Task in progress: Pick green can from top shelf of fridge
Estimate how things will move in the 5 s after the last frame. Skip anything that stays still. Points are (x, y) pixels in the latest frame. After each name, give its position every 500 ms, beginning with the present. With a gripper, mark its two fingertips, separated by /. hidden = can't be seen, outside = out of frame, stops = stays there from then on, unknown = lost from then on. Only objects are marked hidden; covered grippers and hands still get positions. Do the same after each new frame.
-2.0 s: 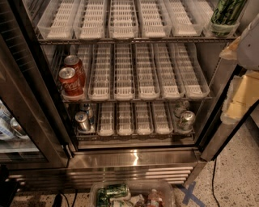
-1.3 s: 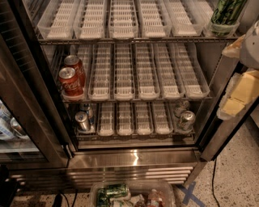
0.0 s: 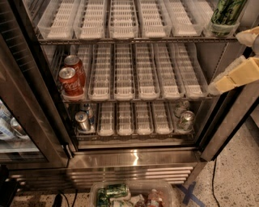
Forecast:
yellow-fingered gripper: (210, 90)/(238, 36) (202, 80)/(242, 29) (196, 70)/(248, 23) (192, 60)/(253, 20) (191, 55)/(257, 19) (192, 45)/(257, 14) (192, 36)/(257, 10) (192, 33)/(257, 9) (194, 30)/(255, 9) (195, 29)/(254, 9) (198, 28)/(254, 8)

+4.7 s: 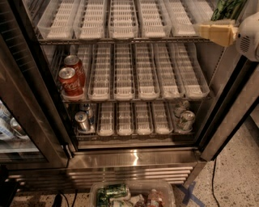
yellow-fingered gripper: (196, 29)/(254, 9) (199, 27)/(253, 8) (201, 26)/(253, 8) (202, 26)/(252, 7) (203, 22)/(251, 6) (204, 18)/(250, 4) (206, 17)/(248, 4) (208, 15)/(246, 3) (208, 12)/(244, 3) (209, 11)/(241, 3) (209, 10)/(238, 3)

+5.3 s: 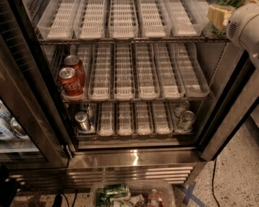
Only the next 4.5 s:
green can: (226, 13) (225, 12) (227, 3) (227, 1) (223, 3) (224, 19) (221, 26) (210, 35) (168, 59) (146, 79)
yellow-fingered gripper: (209, 10)/(236, 4) (209, 8)/(233, 3) (213, 0)/(236, 0) (213, 0)/(235, 0) (208, 0)/(231, 0) (206, 18)/(227, 9) (202, 30)/(221, 17) (190, 39)/(208, 26) (150, 67)/(166, 49) (129, 88)/(145, 68)

